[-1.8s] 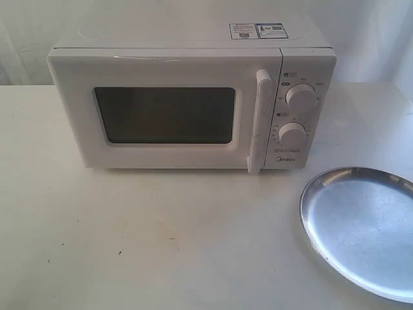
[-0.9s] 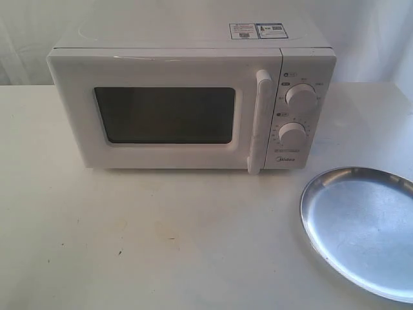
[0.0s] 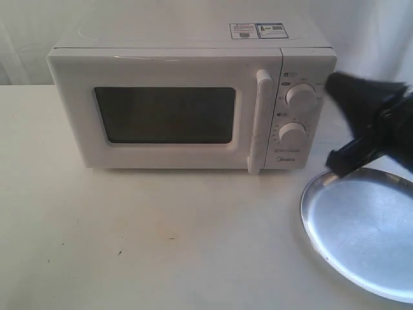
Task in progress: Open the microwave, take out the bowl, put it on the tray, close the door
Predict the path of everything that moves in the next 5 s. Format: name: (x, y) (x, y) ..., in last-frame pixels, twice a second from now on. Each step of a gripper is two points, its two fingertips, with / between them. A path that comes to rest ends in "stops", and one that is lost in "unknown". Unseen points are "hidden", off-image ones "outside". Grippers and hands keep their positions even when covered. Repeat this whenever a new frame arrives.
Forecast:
robot's right gripper: (332, 75)/(332, 75) (264, 133)/(264, 133) (269, 149)/(269, 149) (265, 124)/(265, 124) (259, 129)/(266, 120) (247, 159)/(260, 132) (237, 158)/(251, 134) (230, 161)/(241, 136) (240, 149)/(249, 132) (243, 141)/(250, 130) (238, 148)/(241, 138)

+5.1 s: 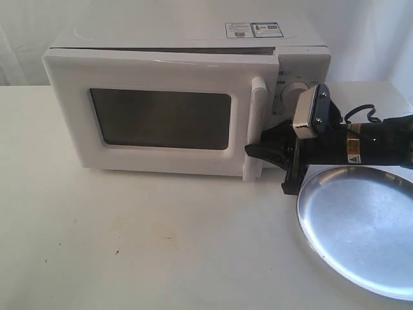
white microwave door: (163, 114) (164, 115) (162, 129) (155, 143) (122, 158) (73, 175) (33, 189) stops
cream bowl: hidden hidden hidden hidden hidden hidden (168, 111) (163, 108) (167, 104) (183, 101) (266, 117)
robot's right gripper: (237, 149)/(240, 139) (241, 139)/(249, 118) (242, 137)/(242, 127) (252, 97)/(252, 97) (230, 129)/(230, 129) (212, 96)/(212, 96) (168, 116)/(179, 94) (159, 128)/(176, 99) (135, 127)/(151, 97) (162, 120)/(164, 116) (256, 157)/(257, 152)

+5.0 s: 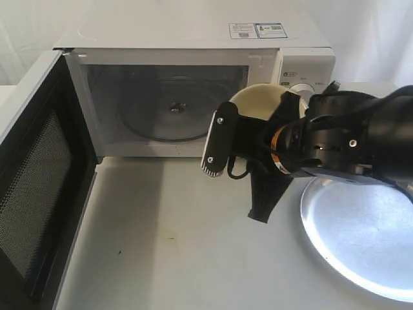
white microwave door: (31, 189) (31, 189) (31, 189) (31, 189) (31, 189) (70, 166) (167, 110) stops
cream bowl: (266, 117) (334, 165) (345, 194) (346, 199) hidden hidden hidden hidden (346, 199) stops
robot's right gripper: (256, 157)/(257, 152) (311, 195)/(312, 193) (316, 201)/(334, 186) (206, 152)/(213, 147) outside outside (142, 42)/(142, 42) outside outside outside outside

